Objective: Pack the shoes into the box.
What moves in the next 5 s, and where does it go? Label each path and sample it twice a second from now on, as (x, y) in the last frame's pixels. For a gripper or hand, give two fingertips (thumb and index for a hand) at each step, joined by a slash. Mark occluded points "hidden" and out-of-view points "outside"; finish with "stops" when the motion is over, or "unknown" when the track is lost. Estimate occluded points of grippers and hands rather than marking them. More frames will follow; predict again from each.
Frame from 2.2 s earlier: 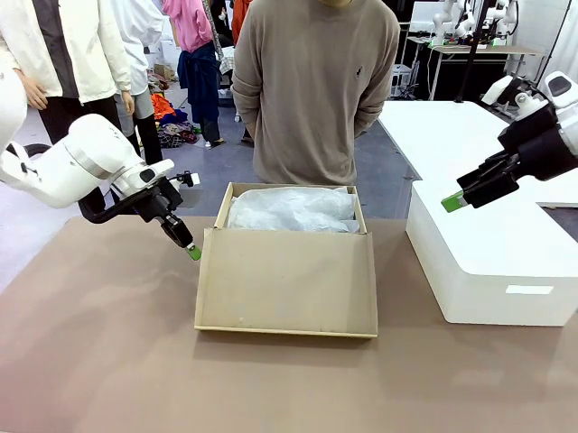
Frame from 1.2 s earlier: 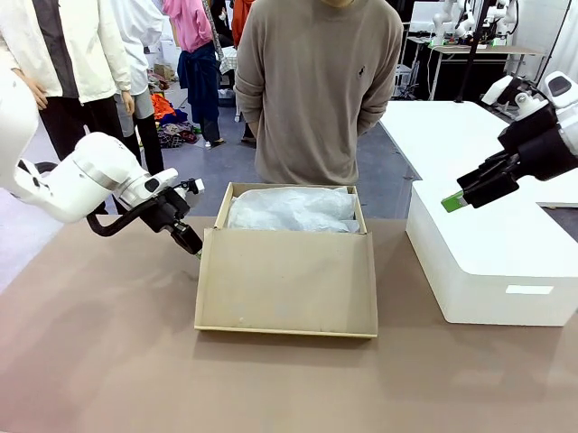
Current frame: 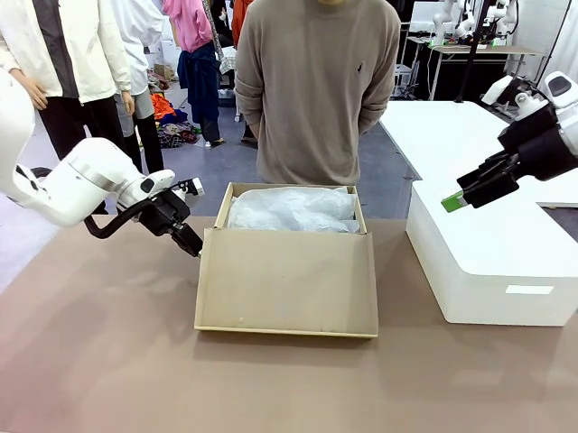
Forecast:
cardboard shoebox: (288, 260) (289, 258) (290, 247) (292, 228) (293, 205) (291, 220) (291, 227) stops
robot's left gripper: (215, 265)/(215, 265) (215, 264)/(215, 264) (214, 257)/(214, 257) (212, 240)/(212, 240) (215, 214)/(215, 214) (217, 201)/(217, 201) (216, 196)/(216, 196) (216, 198)/(216, 198) (217, 198)/(216, 198) (213, 195)/(211, 194) (183, 188)/(178, 182)

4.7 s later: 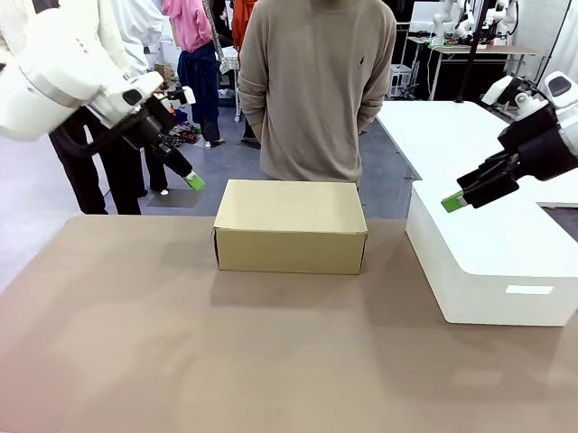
robot's left gripper: (203, 189)/(199, 186) (167, 191)/(162, 181) (140, 195)/(134, 182) (113, 211)/(102, 193) (111, 217)/(95, 199) stops
robot's right gripper: (458, 187)/(443, 206) (443, 180)/(432, 195) (395, 158)/(392, 163) (363, 160)/(363, 160) (365, 158)/(365, 159) (361, 160)/(361, 161) (325, 167)/(325, 167) (310, 179)/(310, 179) (303, 200)/(303, 200) (303, 202)/(302, 203) (304, 174)/(304, 174)

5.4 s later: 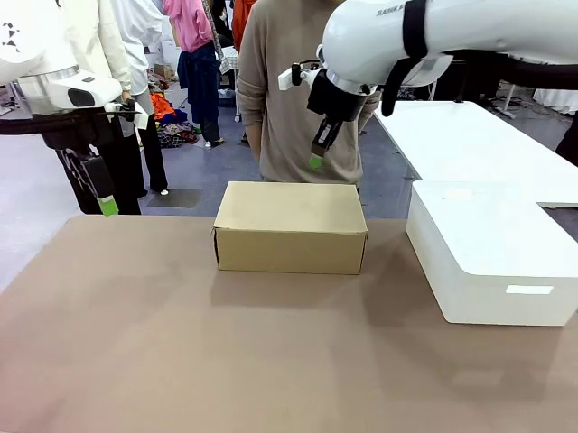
cardboard shoebox: (291, 227) (291, 227) (291, 227) (290, 221) (312, 185) (380, 128) (446, 121) (470, 139) (472, 150) stops
hand on the left: outside (250, 195)/(246, 207) (225, 166)/(226, 175) (226, 177)/(220, 195) (245, 154)/(239, 184) (322, 104)/(327, 141) (416, 108)/(428, 135) (455, 135)/(471, 156) (469, 145)/(485, 168) (435, 154)/(442, 170) (365, 177)/(366, 188)
hand on the right: outside (360, 200)/(362, 210) (375, 171)/(377, 184) (361, 181)/(368, 199) (370, 154)/(382, 175) (407, 94)/(423, 112) (426, 90)/(443, 103) (433, 106)/(448, 116) outside (432, 113)/(443, 123) outside
robot's right gripper: (313, 166)/(312, 166) (354, 180)/(354, 180) (392, 207)/(392, 207) (405, 204)/(405, 204) (415, 210)/(412, 217) (428, 213)/(419, 233) (433, 214)/(422, 239) stops

